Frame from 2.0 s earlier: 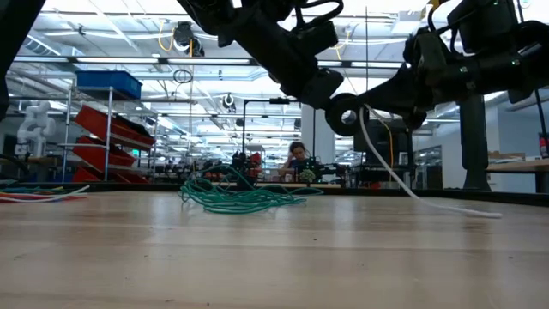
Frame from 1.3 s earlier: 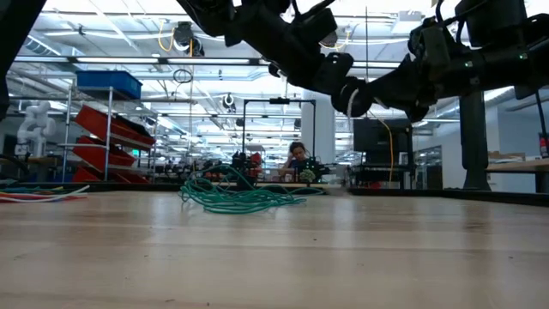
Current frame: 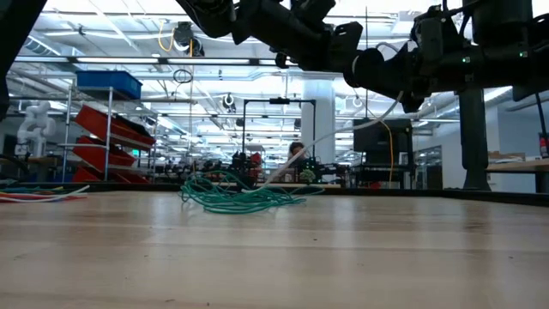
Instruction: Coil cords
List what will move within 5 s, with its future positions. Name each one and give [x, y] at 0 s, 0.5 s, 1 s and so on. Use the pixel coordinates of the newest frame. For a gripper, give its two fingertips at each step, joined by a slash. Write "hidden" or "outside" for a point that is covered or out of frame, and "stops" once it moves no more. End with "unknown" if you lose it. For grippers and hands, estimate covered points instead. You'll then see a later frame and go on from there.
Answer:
black spool: [365, 69] [367, 76] [364, 89] [361, 101] [363, 99] [366, 96] [368, 87] [363, 81] [370, 51] [381, 23] [377, 2]
white cord: [347, 125] [347, 128] [347, 136] [358, 125] [388, 72] [430, 67] [395, 135] [420, 119] [431, 118] [407, 109] [403, 101]
robot's left gripper: [348, 67]/[348, 67] [351, 75]/[351, 75] [350, 83]/[350, 83] [348, 100]/[348, 100] [348, 101]/[348, 101] [350, 92]/[350, 92] [351, 89]/[351, 89] [347, 83]/[347, 83] [352, 56]/[352, 56] [380, 36]/[380, 36] [361, 8]/[361, 8]
robot's right gripper: [355, 77]/[355, 80] [355, 88]/[355, 91] [358, 84]/[358, 88] [347, 79]/[346, 83] [343, 15]/[342, 21] [336, 25]/[333, 34] [332, 69]/[328, 78] [367, 110]/[367, 112] [364, 172]/[367, 166] [369, 175]/[374, 164] [418, 173]/[419, 167]

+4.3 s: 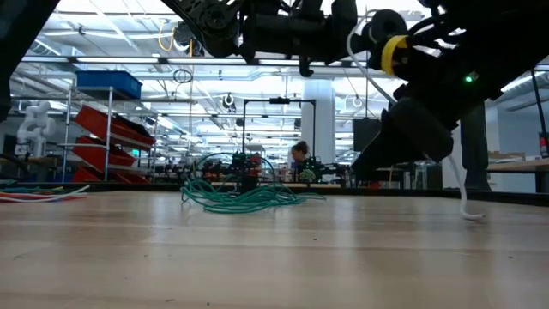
black spool: [383, 32] [379, 10] [368, 13] [330, 54] [319, 97] [334, 131] [347, 139] [368, 111] [391, 68] [397, 59] [400, 56]
white cord: [409, 112] [405, 104] [399, 98] [402, 96] [406, 96] [404, 96] [398, 78] [400, 65] [408, 63] [408, 64] [412, 71]
robot's left gripper: [370, 43]/[370, 43] [373, 13]/[373, 13] [352, 18]/[352, 18] [307, 64]/[307, 64] [285, 101]/[285, 101] [312, 133]/[312, 133] [322, 144]/[322, 144] [351, 101]/[351, 101] [369, 76]/[369, 76] [378, 56]/[378, 56] [377, 64]/[377, 64]
robot's right gripper: [358, 166]/[364, 157] [406, 183]/[409, 171] [424, 156]/[424, 156] [431, 127]/[431, 127] [426, 102]/[426, 102] [392, 77]/[392, 77] [381, 44]/[381, 44] [364, 38]/[364, 38] [365, 51]/[365, 51] [376, 56]/[376, 56] [397, 83]/[398, 83]

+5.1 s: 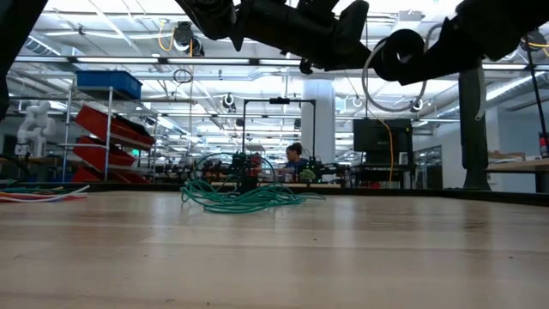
black spool: [401, 55] [401, 55] [401, 55] [402, 55] [402, 55] [400, 65] [398, 75] [389, 94] [372, 106] [368, 110] [370, 113]
white cord: [413, 72] [431, 112] [443, 136] [443, 136] [441, 136] [433, 138] [431, 136] [425, 137] [412, 135] [406, 133] [415, 134]
robot's left gripper: [379, 61]/[379, 61] [379, 62]/[379, 62] [379, 62]/[379, 62] [380, 61]/[380, 61] [380, 61]/[380, 61] [382, 61]/[382, 61] [378, 73]/[378, 73] [365, 98]/[365, 98] [351, 102]/[351, 102] [350, 109]/[350, 109] [354, 104]/[354, 104]
robot's right gripper: [401, 82]/[403, 81] [439, 117]/[438, 116] [434, 100]/[434, 100] [419, 111]/[418, 109] [415, 118]/[415, 118] [411, 139]/[411, 139] [426, 128]/[426, 128] [416, 112]/[416, 112] [398, 103]/[398, 103] [390, 102]/[391, 102] [389, 102]/[391, 103]

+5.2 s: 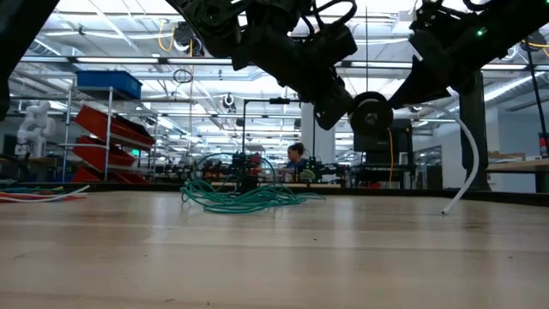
black spool: [371, 114] [368, 136] [369, 135] [369, 135] [369, 134] [375, 131] [391, 124] [407, 117] [405, 121] [377, 142] [357, 152]
white cord: [419, 134] [424, 144] [425, 143] [424, 141] [425, 140] [429, 138] [434, 137] [438, 136] [439, 136] [434, 138] [425, 136]
robot's left gripper: [353, 106]/[353, 106] [351, 128]/[351, 128] [352, 125]/[352, 125] [350, 126]/[350, 126] [350, 126]/[350, 126] [354, 125]/[354, 125] [365, 117]/[365, 117] [382, 110]/[382, 110] [380, 125]/[380, 125] [353, 151]/[353, 151] [336, 144]/[336, 144]
robot's right gripper: [391, 104]/[393, 105] [406, 126]/[408, 127] [419, 135]/[421, 135] [432, 133]/[433, 133] [439, 126]/[439, 126] [451, 132]/[451, 132] [470, 140]/[470, 140] [484, 140]/[484, 140] [480, 134]/[480, 134] [477, 133]/[477, 133] [444, 104]/[444, 104]

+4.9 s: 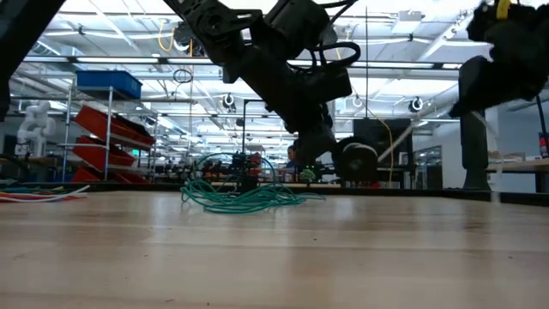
black spool: [354, 159] [370, 125] [393, 89] [412, 60] [406, 70] [394, 88] [380, 114] [374, 131] [387, 141] [413, 166] [438, 191]
white cord: [431, 140] [404, 118] [405, 115] [411, 105] [409, 112] [406, 124] [402, 135] [400, 134] [407, 139] [424, 167] [441, 194]
robot's left gripper: [338, 148]/[338, 148] [352, 119]/[352, 119] [378, 85]/[378, 85] [394, 61]/[394, 61] [401, 49]/[401, 49] [380, 74]/[380, 74] [358, 109]/[358, 109] [356, 126]/[356, 126] [360, 121]/[360, 121] [362, 115]/[362, 115] [353, 140]/[353, 140]
robot's right gripper: [454, 115]/[454, 115] [405, 67]/[405, 67] [393, 89]/[393, 89] [398, 115]/[398, 115] [398, 119]/[398, 119] [410, 134]/[410, 134] [402, 128]/[402, 128] [393, 118]/[393, 118] [383, 108]/[384, 108] [379, 106]/[380, 107] [390, 126]/[392, 126]

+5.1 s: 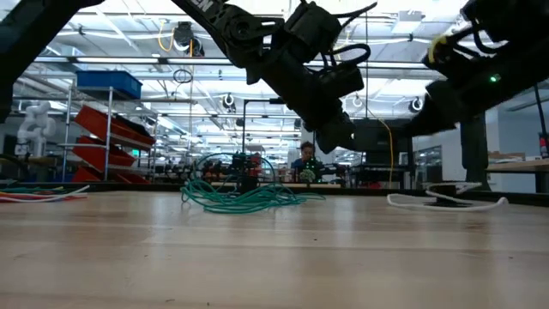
black spool: [443, 196] [443, 196] [443, 196] [443, 196] [442, 196] [442, 196] [437, 195] [419, 193] [419, 188] [424, 184] [410, 184]
robot's left gripper: [355, 145]/[355, 145] [384, 156]/[385, 158] [410, 142]/[411, 150] [415, 134]/[413, 143] [430, 160]/[426, 175] [431, 167]/[426, 182] [416, 161]/[414, 175] [405, 174]/[401, 187] [403, 177]/[402, 182] [407, 176]/[407, 177] [392, 176]/[392, 176]
robot's right gripper: [398, 134]/[399, 134] [439, 157]/[439, 156] [462, 167]/[462, 167] [468, 167]/[468, 169] [490, 195]/[483, 191] [474, 191]/[472, 188] [479, 187]/[482, 185] [445, 180]/[449, 179] [439, 183]/[443, 182] [443, 188]/[446, 186] [454, 179]/[453, 179]

